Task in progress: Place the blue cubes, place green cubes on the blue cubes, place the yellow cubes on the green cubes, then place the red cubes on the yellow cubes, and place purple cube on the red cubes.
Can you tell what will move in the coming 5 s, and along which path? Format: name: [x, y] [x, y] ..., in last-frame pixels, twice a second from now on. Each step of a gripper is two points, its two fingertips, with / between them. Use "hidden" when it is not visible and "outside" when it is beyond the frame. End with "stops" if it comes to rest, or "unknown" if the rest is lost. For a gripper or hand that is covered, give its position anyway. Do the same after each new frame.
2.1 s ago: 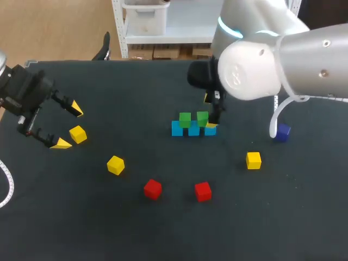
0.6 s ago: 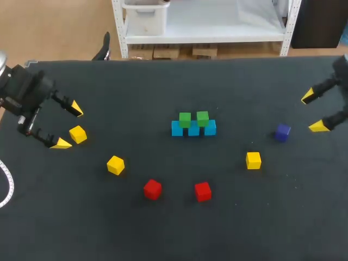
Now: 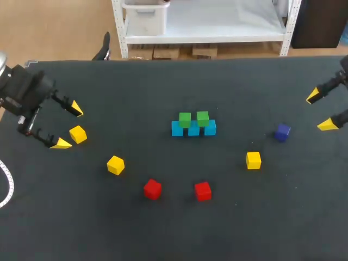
yellow cube: [116, 165] [116, 165] [116, 165] [116, 165] [116, 165] [116, 165] [116, 165] [119, 155] [124, 142] [138, 132] [151, 122]
robot's left gripper: [80, 115]/[69, 145] [78, 113]/[65, 144] [83, 117]/[64, 146] [107, 141]/[86, 168] [124, 151]/[106, 177] [124, 155]/[107, 180] [122, 157]/[109, 175] [121, 158]/[116, 167] [125, 137]/[122, 147] [135, 126]/[132, 136] [152, 116]/[149, 126]

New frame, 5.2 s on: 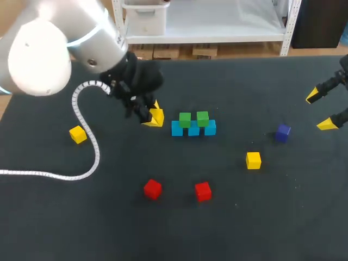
yellow cube: [156, 117] [171, 110] [181, 106] [189, 107] [193, 107] [193, 109] stops
robot's left gripper: [157, 113]/[155, 123] [172, 106]/[170, 114] [181, 102]/[180, 110] [190, 104]/[188, 112] [193, 104]/[192, 112] [193, 106]/[192, 114] stops

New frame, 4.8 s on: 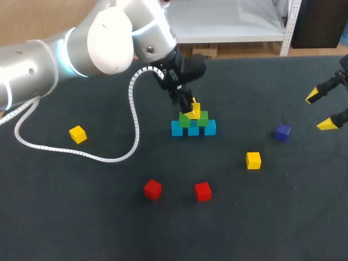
robot's left gripper: [194, 108]/[194, 116] [194, 104]/[193, 119] [193, 106]/[192, 116] [192, 107]/[191, 116] [192, 108]/[191, 116] [195, 103]/[193, 120] [202, 100]/[199, 119] [207, 99]/[204, 118] [208, 98]/[205, 117] [207, 97]/[204, 115] [207, 96]/[204, 114]

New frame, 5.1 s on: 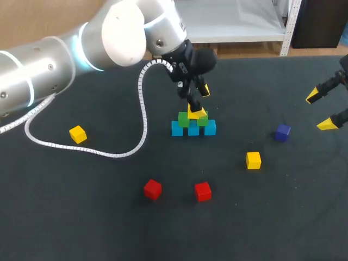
yellow cube: [78, 134] [78, 134] [78, 134] [78, 134] [78, 134] [78, 134] [78, 134] [78, 134] [78, 134] [79, 134] [82, 120]
robot's left gripper: [207, 95]/[204, 114] [211, 93]/[205, 114] [189, 84]/[180, 106] [145, 90]/[128, 113] [98, 106]/[74, 127] [85, 114]/[60, 135] [85, 119]/[59, 138] [90, 122]/[64, 139] [90, 126]/[66, 142] [85, 133]/[76, 138] [87, 118]/[79, 124]

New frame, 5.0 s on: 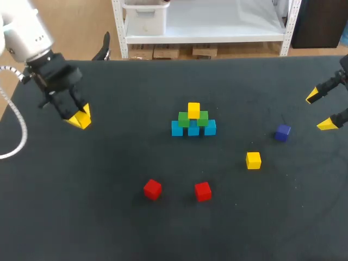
yellow cube: [82, 120] [102, 107] [134, 102] [152, 104] [161, 104] [169, 105] [173, 106] [177, 107] [179, 109] stops
robot's left gripper: [87, 118]/[79, 124] [106, 104]/[101, 112] [137, 99]/[134, 107] [155, 101]/[154, 108] [165, 101]/[163, 108] [172, 101]/[170, 108] [177, 102]/[176, 110] [179, 103]/[177, 111] [182, 105]/[180, 113] stops

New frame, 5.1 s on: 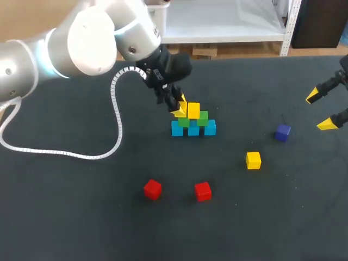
robot's left gripper: [183, 106]/[182, 113] [184, 105]/[183, 113] [184, 106]/[183, 113] [184, 106]/[182, 113] [184, 107]/[182, 114] [184, 107]/[183, 114] [185, 105]/[183, 116] [185, 97]/[180, 114] [165, 100]/[163, 109] [163, 110]/[163, 110] [171, 109]/[171, 109]

